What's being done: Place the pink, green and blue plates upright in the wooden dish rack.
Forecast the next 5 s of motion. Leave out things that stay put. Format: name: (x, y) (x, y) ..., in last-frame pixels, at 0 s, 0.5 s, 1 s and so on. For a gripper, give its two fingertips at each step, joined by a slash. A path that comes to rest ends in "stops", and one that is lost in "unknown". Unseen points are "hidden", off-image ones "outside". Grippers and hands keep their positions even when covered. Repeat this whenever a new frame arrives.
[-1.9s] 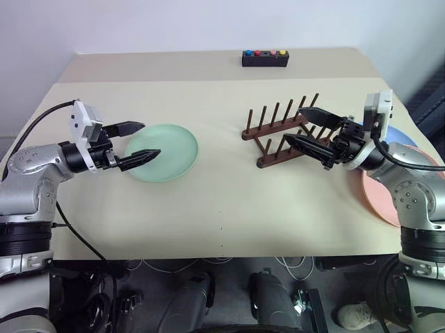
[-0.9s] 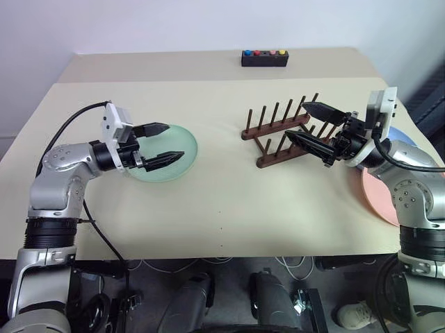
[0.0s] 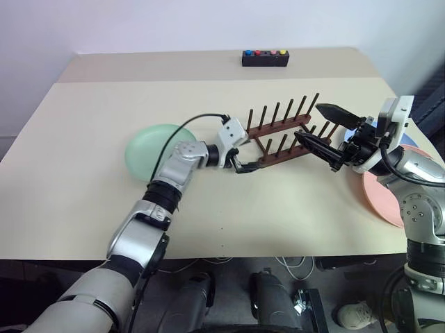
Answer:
brown wooden dish rack: (286, 135) (286, 135) (273, 124) (270, 125) (279, 146) (285, 149) (285, 155) (285, 154) (286, 152) (281, 140) (274, 124)
left gripper: (250, 142)/(264, 164) (261, 154)/(273, 173) (250, 148)/(258, 159) (240, 149)/(246, 157) (238, 164)/(242, 175) (245, 168)/(249, 179) (242, 148)/(248, 170) (245, 154)/(251, 171) (251, 166)/(256, 176) (248, 161)/(252, 165) (234, 134)/(237, 137)
right gripper: (316, 105)/(294, 133) (319, 106)/(296, 134) (323, 114)/(302, 142) (337, 125)/(318, 154) (359, 139)/(343, 168) (359, 139)/(342, 168) (347, 140)/(331, 169) (330, 152)/(318, 173) (312, 167)/(305, 177) (297, 163)/(293, 166) (290, 133)/(288, 137)

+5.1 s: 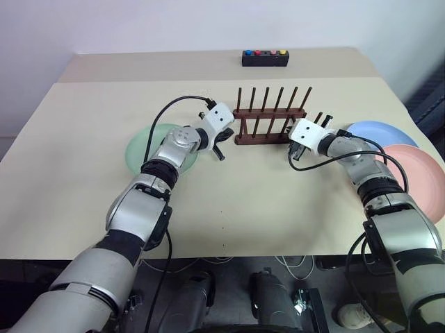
pink plate: (405, 187) (402, 183) (399, 182) (403, 184) (407, 187) (394, 157) (371, 106) (348, 56) (323, 66) (312, 84) (306, 94)
left gripper: (231, 129)/(234, 132) (232, 120)/(234, 123) (208, 124)/(218, 139) (200, 128)/(209, 157) (211, 130)/(210, 162) (214, 129)/(212, 162) (213, 127)/(213, 160) (212, 125)/(213, 157) (204, 123)/(208, 157) (201, 123)/(208, 158) (192, 122)/(199, 155)
right gripper: (289, 128)/(287, 132) (286, 121)/(284, 124) (318, 119)/(305, 137) (347, 133)/(324, 153) (377, 174)/(351, 194) (377, 158)/(355, 172) (365, 105)/(352, 112) (353, 52)/(350, 52) (333, 58)/(331, 57) (321, 73)/(319, 72) (317, 78)/(312, 81)

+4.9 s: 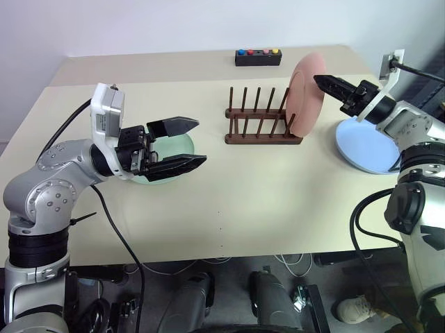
green plate: (157, 155) (157, 155) (157, 155) (157, 155) (157, 155) (157, 155) (162, 142) (157, 82) (157, 42) (198, 49) (225, 49)
left gripper: (200, 123)/(207, 158) (160, 121)/(166, 144) (121, 119)/(125, 129) (109, 125)/(108, 129) (125, 146)/(114, 148) (137, 156)/(125, 157) (134, 145)/(132, 146) (130, 98)/(129, 99) (138, 78)/(139, 82) (171, 84)/(172, 87) (189, 85)/(190, 88)
right gripper: (318, 76)/(314, 76) (311, 86)/(307, 100) (303, 97)/(300, 124) (296, 103)/(292, 138) (295, 107)/(288, 140) (298, 106)/(288, 139) (298, 108)/(287, 142) (279, 118)/(269, 155) (249, 87)/(242, 128) (212, 92)/(214, 120) (214, 95)/(217, 103)

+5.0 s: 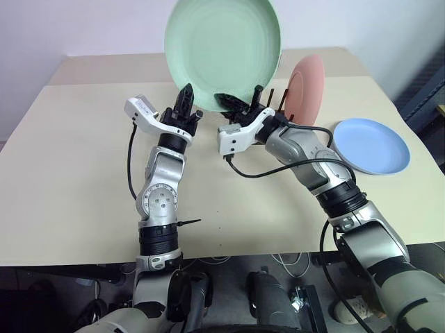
brown wooden dish rack: (266, 121) (266, 121) (266, 121) (257, 120) stops
pink plate: (306, 94) (306, 94) (306, 94) (297, 93) (293, 92) stops
green plate: (223, 51) (257, 30) (291, 9) (293, 34) (285, 69) (286, 66) (284, 55) (277, 61) (270, 73) (264, 86) (261, 92)
blue plate: (371, 146) (371, 146) (371, 146) (365, 143) (361, 141) stops
left gripper: (190, 84)/(191, 87) (180, 98)/(190, 103) (170, 112)/(189, 119) (169, 110)/(185, 130) (163, 110)/(177, 139) stops
right gripper: (214, 95)/(217, 103) outside outside (296, 20)/(298, 23) (289, 48)/(291, 50) (289, 43)/(291, 46) (289, 32)/(292, 34) (282, 37)/(284, 39) (271, 49)/(273, 51) (260, 62)/(263, 63) (264, 55)/(275, 53)

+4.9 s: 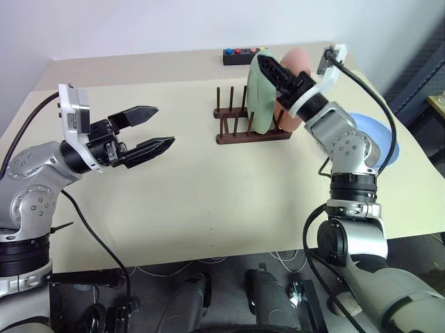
blue plate: (360, 141) (364, 142) (364, 142) (361, 93) (358, 43) (327, 1) (270, 24) (229, 51) (229, 60) (232, 67) (231, 84)
left gripper: (159, 109)/(175, 139) (168, 128)/(181, 160) (209, 157)/(217, 194) (208, 153)/(217, 189) (206, 148)/(216, 184) (195, 135)/(209, 169) (160, 125)/(181, 156) (138, 119)/(163, 146) (138, 114)/(164, 143) (140, 116)/(165, 144) (140, 117)/(165, 146)
right gripper: (258, 56)/(266, 57) (300, 52)/(329, 31) (326, 153)/(344, 130) outside outside outside outside (240, 35)/(243, 34) (232, 50)/(235, 50) (232, 60)/(234, 60) (229, 81)/(232, 81)

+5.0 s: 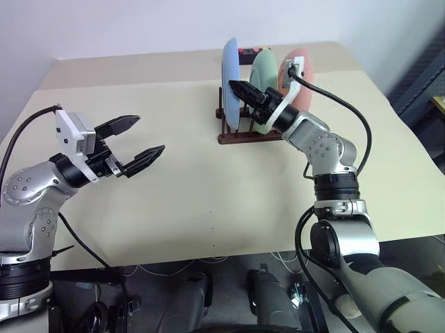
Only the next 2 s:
blue plate: (231, 84) (231, 90) (232, 93) stops
left gripper: (140, 117)/(165, 146) (140, 117)/(165, 146) (140, 116)/(165, 145) (142, 120)/(165, 149) (141, 135)/(161, 162)
right gripper: (229, 81)/(232, 81) (223, 84)/(238, 79) (228, 70)/(251, 63) (258, 100)/(273, 78) (281, 145)/(287, 109)

